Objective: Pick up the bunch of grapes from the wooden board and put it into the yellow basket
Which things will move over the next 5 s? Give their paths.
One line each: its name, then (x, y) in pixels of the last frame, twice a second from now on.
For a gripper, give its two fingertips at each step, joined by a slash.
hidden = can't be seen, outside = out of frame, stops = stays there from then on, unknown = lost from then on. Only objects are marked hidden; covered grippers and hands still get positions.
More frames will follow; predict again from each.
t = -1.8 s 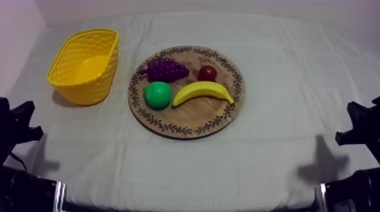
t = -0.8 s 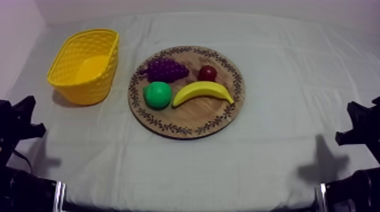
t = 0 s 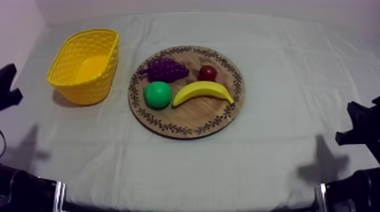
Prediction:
robot's left gripper: (15, 71)/(15, 71) outside outside outside outside outside (158, 2)/(158, 2) (155, 6)/(155, 6) (165, 22)/(165, 22) (164, 32)/(164, 32) (161, 30)/(161, 30)

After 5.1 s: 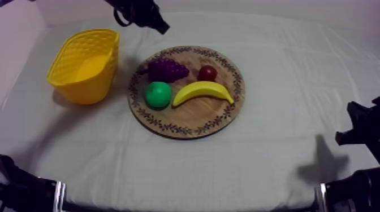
purple bunch of grapes: (165, 70) (165, 70) (165, 70) (165, 70) (165, 70) (166, 69) (167, 67) (166, 64) (161, 57) (156, 48) (150, 28)
robot's left gripper: (157, 29)/(157, 29) (155, 36)/(155, 36) (152, 35)/(157, 48) (149, 35)/(160, 61) (154, 44)/(166, 68) (157, 55)/(167, 76) (161, 61)/(170, 81) (161, 59)/(170, 78) (154, 53)/(164, 72) (151, 48)/(162, 72) (150, 52)/(163, 83)

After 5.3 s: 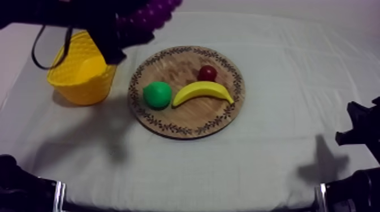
purple bunch of grapes: (146, 15) (86, 6) (80, 27) (76, 40) (79, 53) (82, 64) (92, 67) stops
robot's left gripper: (135, 15)/(153, 44) (78, 4)/(98, 21) (65, 36)/(86, 47) (65, 46)/(88, 48) (68, 62)/(91, 63) (73, 66)/(96, 67) (64, 64)/(97, 63) (56, 75)/(83, 73) (43, 110)/(61, 109) (40, 119)/(53, 120) (32, 106)/(41, 107)

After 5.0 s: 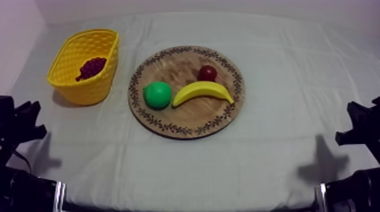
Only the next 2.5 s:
robot's left gripper: (32, 106)/(41, 107) (34, 102)/(35, 103) stops

